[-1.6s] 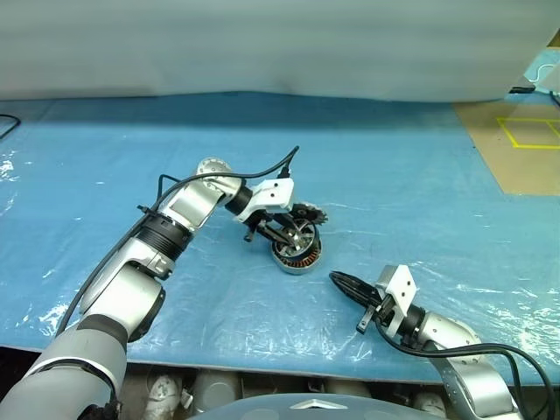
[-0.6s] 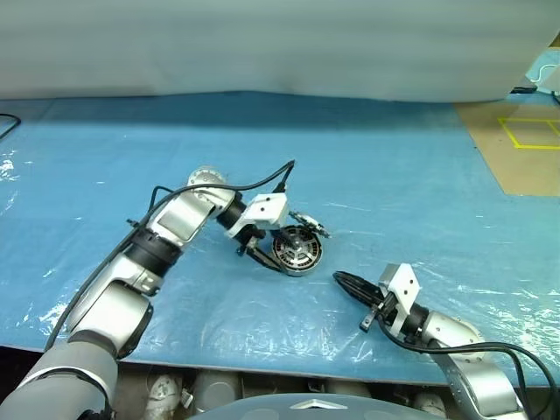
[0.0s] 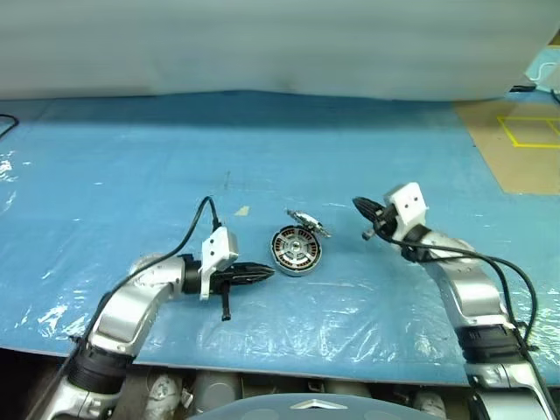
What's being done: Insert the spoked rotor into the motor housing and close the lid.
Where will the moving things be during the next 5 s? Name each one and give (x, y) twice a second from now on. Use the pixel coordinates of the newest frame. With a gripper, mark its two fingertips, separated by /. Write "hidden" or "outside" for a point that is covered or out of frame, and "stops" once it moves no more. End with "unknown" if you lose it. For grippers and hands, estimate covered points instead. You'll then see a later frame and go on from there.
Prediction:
round silver lid: (309, 223) (301, 234) (294, 245) (294, 246) (293, 245) (295, 246) (297, 247) (295, 244) stops
left gripper: (274, 273)/(274, 270) (272, 257)/(271, 254) (270, 242)/(268, 238) (266, 238)/(264, 234) (257, 241)/(255, 238) (249, 250)/(247, 248) (246, 252)/(244, 249) (246, 251)/(244, 248) (245, 250)/(244, 247) (247, 249)/(245, 246) (258, 245)/(257, 242)
right gripper: (353, 200)/(355, 198) (315, 222)/(318, 219) (278, 244)/(280, 241) (285, 246)/(288, 240) (280, 245)/(294, 225) (275, 250)/(294, 221) (282, 253)/(297, 228) (280, 250)/(295, 225) stops

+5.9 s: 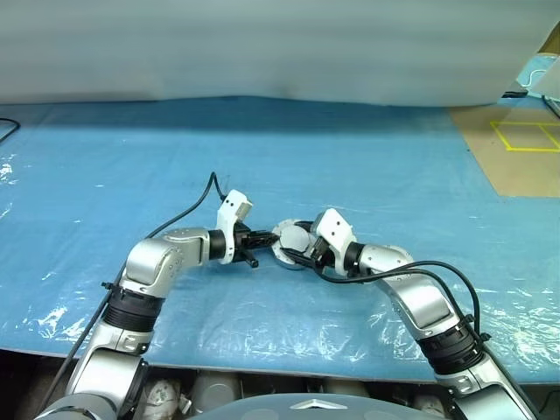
round motor housing: (295, 246) (298, 247) (301, 249) (302, 249) (302, 245) (301, 239) (304, 238) (302, 236) (303, 234) (297, 202) (289, 185)
round silver lid: (295, 241) (298, 243) (301, 244) (302, 245) (302, 241) (301, 234) (304, 234) (302, 231) (303, 229) (297, 197) (289, 179)
left gripper: (279, 238)/(277, 235) (282, 238)/(280, 235) (286, 237)/(284, 234) (287, 239)/(285, 236) (287, 240)/(285, 238) (287, 242)/(285, 240) (289, 246)/(287, 243) (289, 246)/(287, 243) (275, 215)/(279, 211) (270, 214)/(273, 196) (270, 214)/(272, 188)
right gripper: (280, 249)/(294, 223) (301, 250)/(317, 234) (327, 251)/(345, 247) (308, 244)/(320, 258) (308, 247)/(315, 260) (310, 249)/(314, 258) (312, 233)/(318, 251) (317, 241)/(319, 251) (318, 238)/(320, 249) (313, 206)/(315, 218) (305, 188)/(307, 202)

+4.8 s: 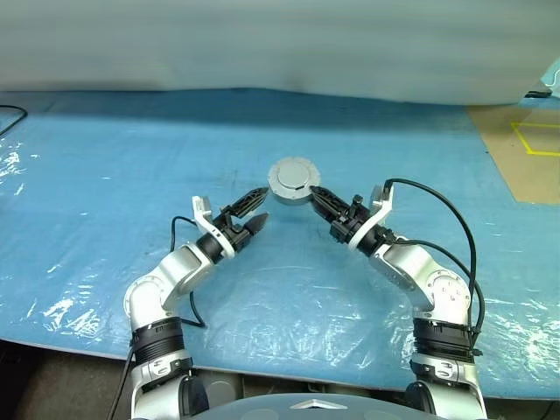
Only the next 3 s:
round motor housing: (294, 183) (280, 193) (261, 198) (244, 182) (238, 165) (230, 171) (223, 175)
round silver lid: (294, 178) (280, 187) (261, 192) (244, 177) (238, 161) (230, 167) (223, 170)
left gripper: (268, 213)/(269, 187) (273, 217)/(277, 186) (261, 214)/(266, 185) (245, 193)/(249, 172) (243, 173)/(246, 154) (231, 184)/(240, 167) (202, 213)/(225, 212)
right gripper: (310, 186)/(312, 199) (298, 195)/(300, 209) (297, 216)/(310, 221) (308, 233)/(335, 224) (315, 237)/(347, 222) (313, 240)/(345, 225) (304, 241)/(335, 226)

